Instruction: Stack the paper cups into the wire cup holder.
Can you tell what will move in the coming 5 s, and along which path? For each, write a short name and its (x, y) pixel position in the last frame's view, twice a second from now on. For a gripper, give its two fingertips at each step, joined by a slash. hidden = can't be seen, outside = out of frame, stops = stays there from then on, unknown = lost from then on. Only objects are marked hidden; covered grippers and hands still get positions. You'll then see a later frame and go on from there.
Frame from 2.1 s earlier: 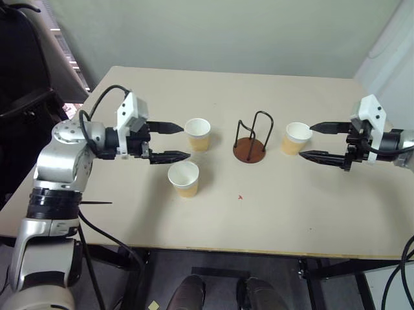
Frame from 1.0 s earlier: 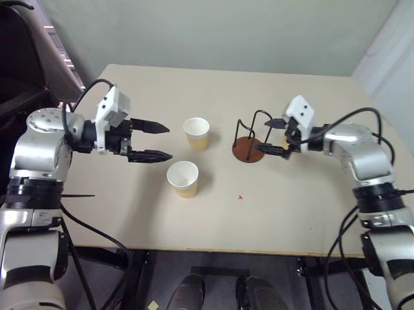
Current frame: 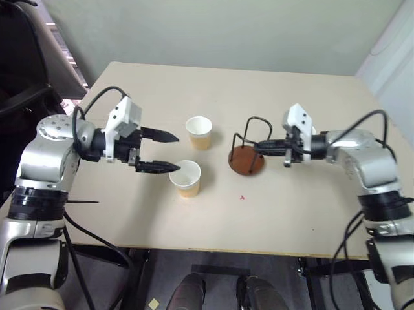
wire cup holder with wooden base: (248, 149) (245, 192) (242, 190) (245, 190) stops
tan and white paper cup: (296, 138) (293, 136) (293, 136) (293, 136) (295, 137) (294, 133) (280, 129) (264, 146) (258, 168) (250, 181) (246, 186)
left gripper: (180, 140)/(181, 168) (185, 160)/(180, 191) (187, 164)/(182, 194) (198, 153)/(195, 183) (218, 126)/(222, 156) (220, 125)/(225, 154) (211, 138)/(212, 168) (199, 158)/(194, 189) (195, 164)/(190, 195) (192, 168)/(184, 197) (192, 170)/(186, 193)
right gripper: (254, 145)/(254, 149) (260, 192)/(261, 198) (259, 182)/(263, 195) (276, 138)/(283, 176) (293, 121)/(284, 144) (291, 126)/(284, 141) (284, 130)/(278, 138) (272, 148)/(267, 158) (271, 156)/(271, 175) (282, 128)/(291, 170) (283, 124)/(290, 171)

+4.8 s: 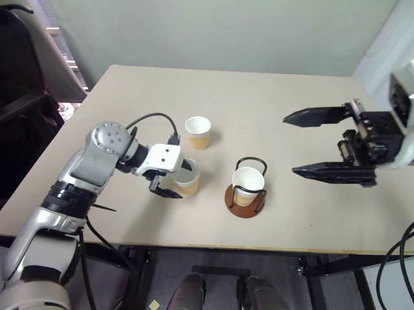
wire cup holder with wooden base: (246, 191) (246, 191) (248, 192) (251, 193) (253, 195) (254, 195) stops
tan and white paper cup: (246, 186) (246, 186) (249, 188) (252, 189) (254, 191) (255, 192) (257, 194) stops
tan and white paper cup: (184, 178) (189, 171) (227, 139) (257, 141) (264, 166) (261, 182) (260, 189) stops
tan and white paper cup: (197, 134) (197, 134) (200, 134) (202, 134) (202, 134) (202, 134) (204, 135) (206, 135) (213, 140) (235, 150) (256, 160)
left gripper: (192, 170)/(183, 198) (191, 171)/(190, 186) (222, 141)/(227, 156) (252, 144)/(254, 159) (259, 167)/(257, 180) (275, 160)/(253, 185) (223, 126)/(213, 154) (194, 116)/(196, 142) (211, 133)/(210, 149) (228, 148)/(227, 161) (245, 164)/(243, 173)
right gripper: (283, 120)/(292, 170) (284, 129)/(288, 174) (291, 133)/(291, 177) (301, 136)/(297, 181) (305, 138)/(297, 182) (305, 138)/(296, 181) (297, 138)/(291, 183) (295, 139)/(290, 184) (298, 142)/(292, 186) (300, 142)/(293, 186) (302, 143)/(295, 186)

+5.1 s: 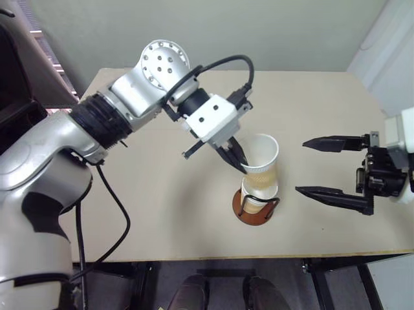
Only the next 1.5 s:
tan and white paper cup: (259, 161) (262, 181) (257, 185) (256, 186)
left gripper: (248, 165)/(247, 174) (255, 176)/(243, 184) (231, 134)/(217, 164) (186, 152)/(187, 178)
right gripper: (302, 145)/(295, 188) (307, 144)/(298, 189) (313, 148)/(302, 184) (321, 156)/(312, 185)

